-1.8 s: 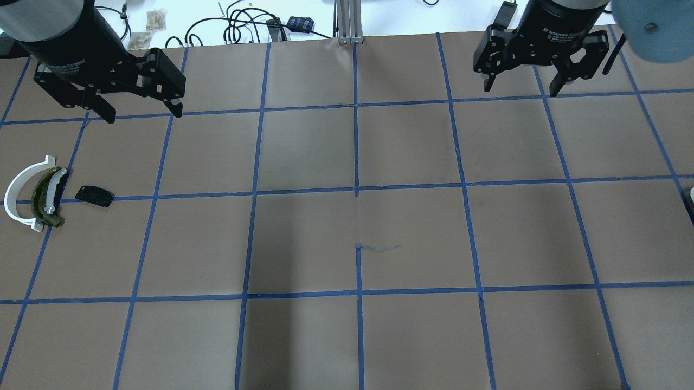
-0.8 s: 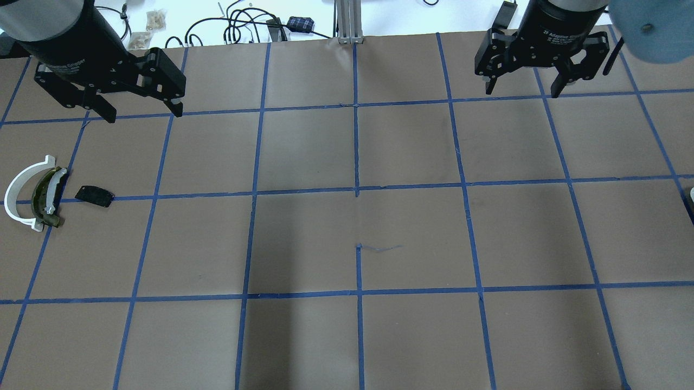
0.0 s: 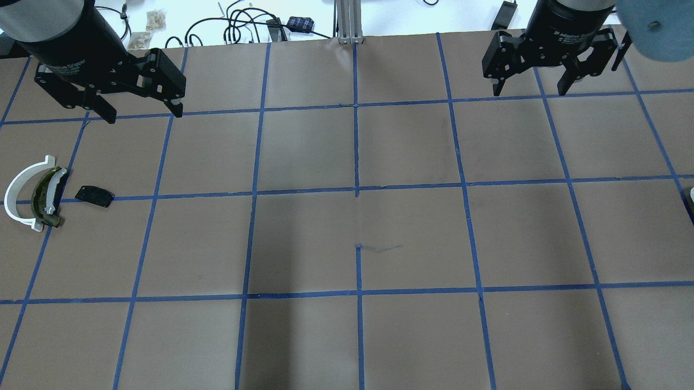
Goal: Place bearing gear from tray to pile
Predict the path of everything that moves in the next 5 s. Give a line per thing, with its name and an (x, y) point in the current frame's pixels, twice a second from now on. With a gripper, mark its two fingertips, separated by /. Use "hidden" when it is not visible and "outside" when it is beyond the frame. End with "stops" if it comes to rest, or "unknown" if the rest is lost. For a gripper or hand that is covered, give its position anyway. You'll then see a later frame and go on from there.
small black bearing gear: hidden hidden hidden hidden hidden hidden hidden hidden hidden (619, 170) (504, 165)
robot's right gripper: (502, 91)/(563, 89) (622, 103)/(680, 86) outside outside outside outside outside outside outside (643, 169)/(647, 165) (503, 163)/(509, 160)

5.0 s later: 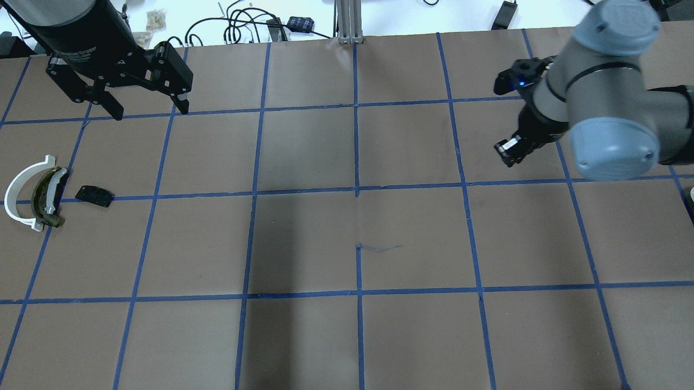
small black bearing gear: (513, 164) (402, 176) hidden hidden (358, 202) (358, 202) (358, 202) (358, 202) (358, 202) hidden hidden
robot's left gripper: (124, 116)/(184, 110) (124, 116)/(184, 110) (124, 117)/(184, 111) (124, 117)/(184, 111) (126, 120)/(186, 115) (147, 128)/(205, 120) (252, 150)/(303, 138) (319, 176)/(360, 162) (336, 194)/(372, 182) (336, 210)/(371, 200) (339, 208)/(368, 200)
robot's right gripper: (513, 162)/(519, 159) (408, 175)/(415, 173) (364, 193)/(370, 192) (363, 202)/(370, 201) (366, 193)/(396, 184) (440, 158)/(482, 144) (567, 134)/(613, 118) outside outside outside outside

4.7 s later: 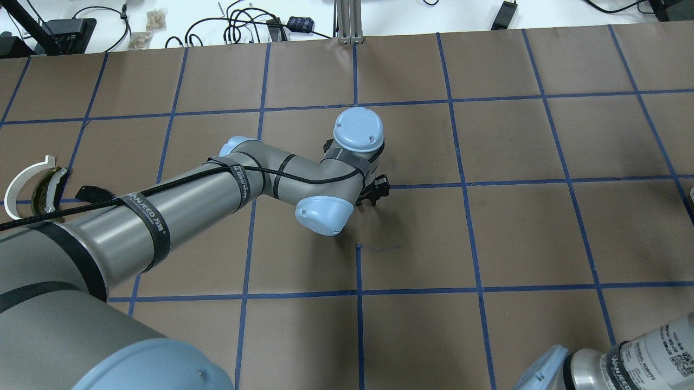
small black bearing gear: hidden hidden (339, 191) (278, 178) (152, 175) (85, 214) (96, 226) (102, 226) (107, 226) stops
small black bearing gear: hidden hidden hidden hidden hidden hidden (581, 146) (470, 162) (361, 178) (355, 197) (351, 205)
robot's left gripper: (336, 211)/(371, 201) (344, 206)/(363, 202) (350, 198)/(355, 197) (288, 170)/(294, 170) (152, 172)/(158, 172) (88, 213)/(93, 213) (100, 227)/(107, 227) (87, 212)/(115, 210) (106, 180)/(143, 175) (158, 173)/(196, 164) (183, 171)/(221, 161)
robot's right gripper: outside outside outside outside outside outside (562, 128)/(576, 128) (422, 148)/(434, 148) (364, 178)/(374, 177) (358, 197)/(368, 196) (355, 202)/(370, 200)

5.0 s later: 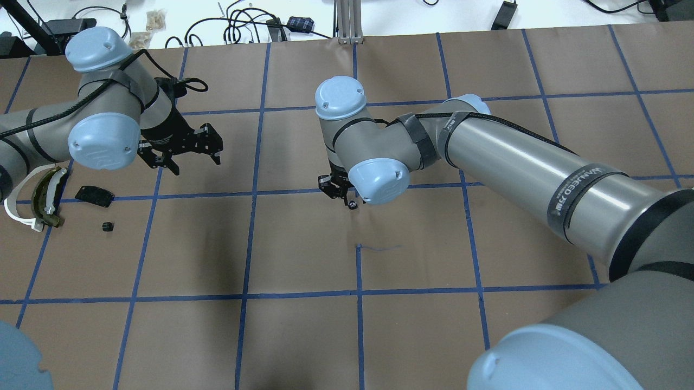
small black bearing gear: (351, 205) (351, 205) (351, 205) (351, 205) (351, 205) (351, 205) (328, 197) (282, 180) (158, 187) (116, 216) (120, 221)
robot's left gripper: (180, 171)/(218, 162) (218, 174)/(256, 166) (279, 185)/(317, 178) (329, 202)/(365, 195) (333, 202)/(367, 197) (335, 206)/(364, 202) (343, 206)/(355, 204) (289, 182)/(302, 180) (159, 185)/(172, 186) (110, 215)/(122, 216) (117, 222)/(129, 223)
robot's right gripper: (356, 203)/(369, 201) (354, 177)/(394, 173) (413, 142)/(463, 141) (464, 120)/(523, 124) (468, 116)/(529, 120) (467, 114)/(527, 117) (465, 105)/(525, 106) (464, 100)/(524, 101) (463, 95)/(522, 96) (464, 96)/(525, 97) (465, 105)/(526, 107)

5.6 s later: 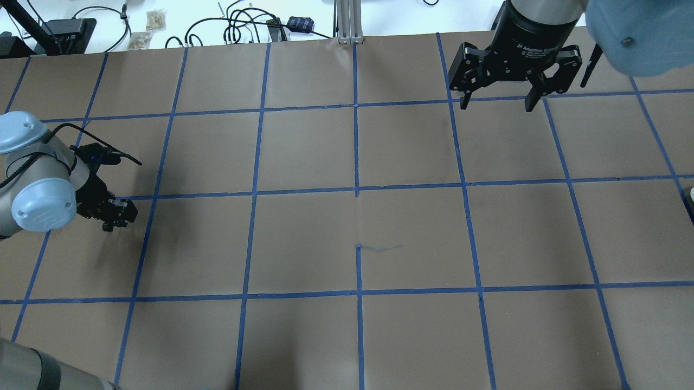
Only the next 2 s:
robot's left gripper: (118, 223)/(129, 224) (103, 216)/(130, 218) (93, 173)/(135, 176) (156, 110)/(208, 104) (148, 122)/(207, 116)

